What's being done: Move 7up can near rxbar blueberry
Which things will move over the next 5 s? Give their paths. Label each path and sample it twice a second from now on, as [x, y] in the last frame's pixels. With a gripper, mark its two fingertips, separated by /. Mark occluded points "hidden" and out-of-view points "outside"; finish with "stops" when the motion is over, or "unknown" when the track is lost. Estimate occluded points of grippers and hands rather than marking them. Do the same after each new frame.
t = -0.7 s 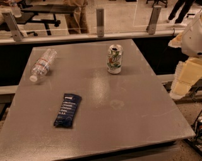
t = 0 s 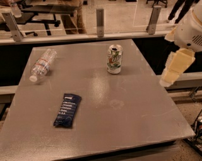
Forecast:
white and green 7up can: [115, 59] [115, 59] [115, 59] [115, 59] [115, 59] [114, 59] [113, 58] [107, 62] [100, 65] [95, 74] [92, 78]
robot gripper: [164, 84]/[166, 38] [147, 74]/[154, 36] [130, 64]/[141, 35] [119, 63]/[130, 36] [113, 62]/[121, 43] [110, 62]/[114, 50] [110, 60]/[112, 51] [103, 64]/[106, 54] [97, 69]/[100, 57] [92, 78]/[95, 64] [89, 82]/[92, 68]

